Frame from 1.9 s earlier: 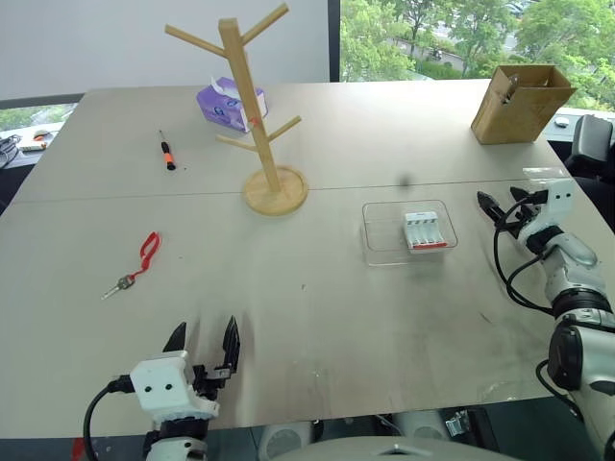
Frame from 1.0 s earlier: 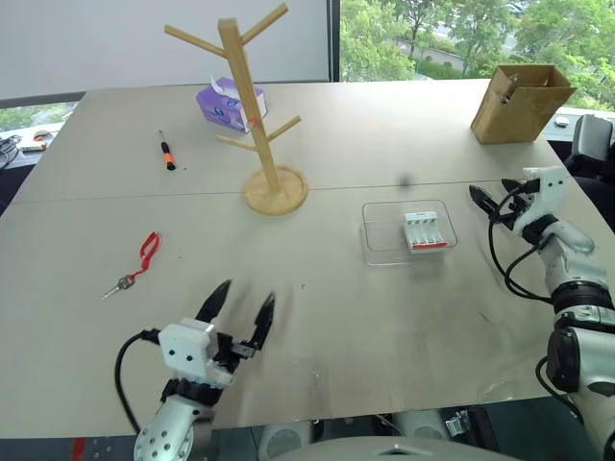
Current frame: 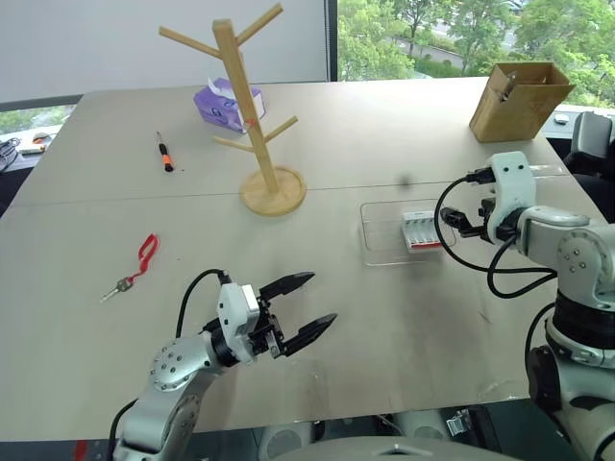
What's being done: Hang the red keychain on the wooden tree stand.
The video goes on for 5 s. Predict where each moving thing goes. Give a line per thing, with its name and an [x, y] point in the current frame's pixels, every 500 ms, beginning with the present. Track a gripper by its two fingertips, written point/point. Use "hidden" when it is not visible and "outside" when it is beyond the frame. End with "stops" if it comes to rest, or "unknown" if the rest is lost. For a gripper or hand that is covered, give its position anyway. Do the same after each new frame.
red keychain with key: [135, 264] [135, 264] [135, 264] [135, 264] [129, 269] [128, 271] [134, 265] [135, 264] [138, 263] [156, 246] [184, 185]
clear plastic tray: [408, 231] [408, 231] [407, 228] [503, 200] [542, 193] [546, 193] [551, 198] [553, 200] [553, 200] [553, 200] [557, 201]
white battery charger: [424, 230] [424, 230] [418, 232] [511, 200] [548, 199] [552, 201] [555, 208] [556, 209] [556, 209] [556, 209] hidden
left gripper: [315, 273]/[337, 314] [318, 271]/[343, 313] [319, 271]/[346, 311] [318, 273]/[345, 313] [320, 274]/[348, 312] [309, 255]/[340, 287] [186, 235]/[233, 241] [118, 257]/[166, 250] [128, 256]/[168, 253] [156, 240]/[162, 240] [175, 177]/[183, 178]
right gripper: [441, 211]/[480, 206] [427, 220]/[451, 219] [432, 222]/[442, 220] [526, 188]/[532, 185] [568, 177]/[579, 171] [505, 145]/[544, 138] [428, 250]/[442, 216] [412, 299]/[415, 257] [407, 296]/[412, 254] [409, 280]/[416, 237] [425, 213]/[435, 163]

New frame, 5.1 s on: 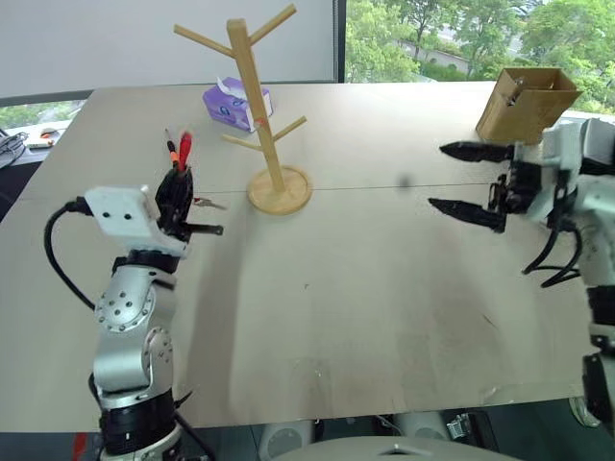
red keychain with key: [189, 173] [238, 138] [255, 141] [251, 139] [251, 138] [260, 144] [267, 141] [258, 132] [258, 135] [262, 134] [266, 139]
left gripper: [179, 164]/[187, 165] [233, 133]/[240, 135] [250, 141]/[257, 143] [245, 142]/[252, 143] [246, 140]/[253, 142] [260, 144]/[266, 146] [272, 141]/[279, 142] [259, 135]/[266, 136] [255, 135]/[263, 136] [257, 135]/[264, 137] [252, 139]/[272, 142]
right gripper: [428, 200]/[439, 148] [439, 183]/[447, 130] stops

